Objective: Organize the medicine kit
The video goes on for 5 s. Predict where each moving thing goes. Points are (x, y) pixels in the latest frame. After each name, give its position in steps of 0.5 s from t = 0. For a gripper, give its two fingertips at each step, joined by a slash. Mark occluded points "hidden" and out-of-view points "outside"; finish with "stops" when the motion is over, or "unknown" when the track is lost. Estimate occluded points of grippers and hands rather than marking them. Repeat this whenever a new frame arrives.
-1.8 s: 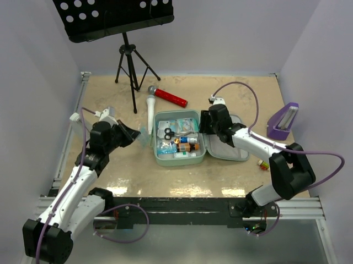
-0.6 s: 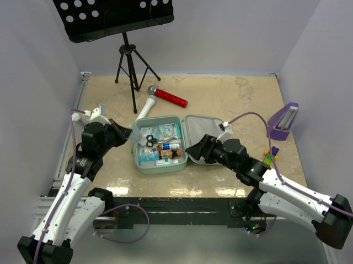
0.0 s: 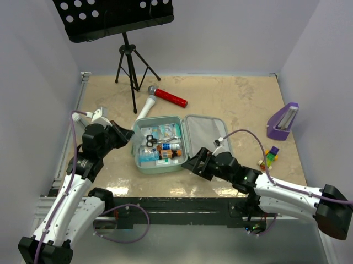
mint green medicine case: (181, 144) (181, 143) (183, 141) (183, 139) (183, 139) (183, 139) (183, 139) (176, 133) (173, 127) stops
clear plastic packet: (138, 137) (138, 137) (139, 138) (140, 139) (141, 141) (142, 144) (142, 147) (143, 148) (142, 136) (150, 112) (168, 97)
robot's left gripper: (133, 132)/(133, 132) (133, 132)/(133, 132) (134, 133)/(134, 133) (134, 134)/(134, 134) (134, 134)/(134, 134) (135, 137)/(135, 137) (135, 143)/(135, 143) (135, 144)/(135, 144) (137, 136)/(137, 136) (143, 107)/(143, 107) (170, 88)/(170, 88)
robot's right gripper: (182, 165)/(193, 171) (190, 154)/(198, 164) (196, 143)/(209, 150) (195, 134)/(209, 139) (186, 148)/(197, 153) (190, 152)/(198, 160) (196, 140)/(202, 150) (191, 121)/(201, 126) (184, 116)/(198, 116) (183, 121)/(198, 118) (182, 122)/(198, 118)

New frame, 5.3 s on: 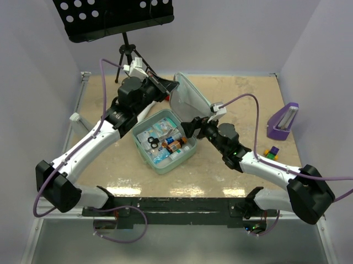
mint green medicine case: (174, 126) (174, 126) (174, 126) (174, 126) (174, 126) (174, 126) (175, 125) (175, 126) (170, 132) (166, 137) (163, 141)
clear plastic packet: (181, 92) (186, 91) (185, 93) (183, 97) (181, 99) (182, 98) (185, 98) (186, 101) hidden hidden hidden
robot's left gripper: (178, 83)/(178, 83) (185, 75)/(185, 75) (185, 79)/(185, 79) (181, 89)/(182, 88) (154, 83)/(170, 73) (160, 98)/(164, 98) (181, 87)/(181, 87) (187, 90)/(187, 90) (167, 92)/(176, 93) (120, 114)/(134, 108) (131, 134)/(147, 128)
robot's right gripper: (181, 123)/(197, 119) (181, 125)/(197, 120) (181, 126)/(197, 120) (182, 126)/(197, 120) (183, 126)/(199, 120) (184, 126)/(199, 121) (184, 128)/(200, 123) (184, 129)/(200, 123) (184, 126)/(200, 121) (163, 149)/(176, 135) (180, 127)/(197, 125)

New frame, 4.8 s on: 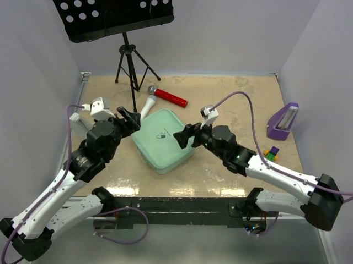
mint green medicine case: (163, 141) (163, 141) (164, 141) (168, 140) (174, 137) (174, 137) (174, 137) (174, 138) (175, 136) (173, 132) (173, 131)
robot's left gripper: (125, 119)/(140, 114) (133, 151)/(149, 145) (139, 153)/(153, 146) (147, 145)/(160, 141) (152, 133)/(166, 130) (135, 133)/(150, 129) (156, 162)/(166, 162) (152, 165)/(163, 164) (144, 153)/(156, 149) (133, 132)/(144, 126) (132, 123)/(142, 117)
robot's right gripper: (175, 134)/(191, 127) (176, 132)/(192, 129) (179, 141)/(193, 139) (182, 151)/(196, 148) (182, 154)/(198, 151) (186, 118)/(203, 118) (179, 101)/(195, 102) (183, 117)/(196, 115) (193, 132)/(207, 131) (182, 147)/(196, 146) (181, 156)/(195, 153)

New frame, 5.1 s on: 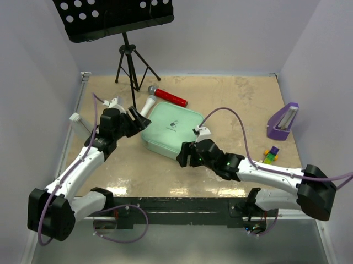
robot's left gripper: (141, 126)/(150, 121) (146, 129)/(156, 124) (137, 120)/(151, 114) (143, 132)/(152, 129) (131, 132)/(142, 127) (156, 132)/(165, 128) (161, 134)/(170, 131) stops
robot's right gripper: (177, 158)/(191, 155) (175, 152)/(192, 151) (180, 143)/(197, 144) (180, 139)/(195, 139) (182, 131)/(199, 129) (184, 146)/(199, 143) (184, 149)/(198, 147) (190, 141)/(205, 140) (183, 141)/(197, 139) (194, 144)/(204, 144) (189, 148)/(202, 146)

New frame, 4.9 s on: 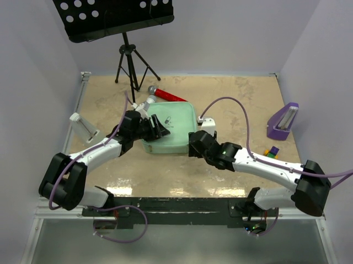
mint green medicine case: (169, 128) (169, 128) (169, 128) (169, 127) (168, 127) (162, 129) (162, 131) (172, 132) (185, 132) (189, 132) (189, 130)
robot's left gripper: (161, 135)/(169, 132) (161, 135)/(169, 133) (160, 136)/(168, 134) (158, 136)/(166, 134) (154, 139)/(164, 137) (143, 154)/(155, 150) (142, 152)/(154, 145) (148, 140)/(159, 136) (156, 131)/(167, 128) (146, 128)/(159, 124) (159, 141)/(171, 138)
robot's right gripper: (191, 147)/(204, 146) (186, 150)/(198, 147) (187, 148)/(195, 145) (190, 146)/(192, 146) (189, 147)/(189, 147) (171, 159)/(171, 159) (166, 160)/(167, 159) (176, 165)/(177, 164) (181, 166)/(182, 166) (168, 159)/(169, 158) (168, 156)/(168, 156)

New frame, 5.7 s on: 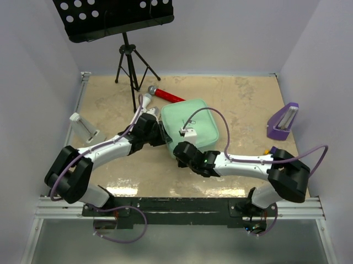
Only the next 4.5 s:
mint green medicine case: (190, 129) (191, 130) (185, 128) (183, 125) (188, 125) (191, 128) (187, 128) (185, 128) (190, 130) (193, 130)
robot's left gripper: (166, 140)/(170, 139) (169, 140)/(173, 139) (144, 130)/(156, 127) (149, 139)/(161, 135) (158, 134)/(165, 132) (162, 132)/(168, 129) (146, 133)/(158, 129) (156, 141)/(165, 138) (165, 140)/(166, 139) (167, 136)/(168, 136)
robot's right gripper: (178, 158)/(179, 157) (189, 157)/(190, 157) (177, 153)/(177, 153) (168, 149)/(168, 149) (180, 153)/(180, 153) (186, 159)/(187, 159) (168, 154)/(169, 154) (165, 156)/(166, 155) (178, 160)/(178, 160) (183, 156)/(184, 156)

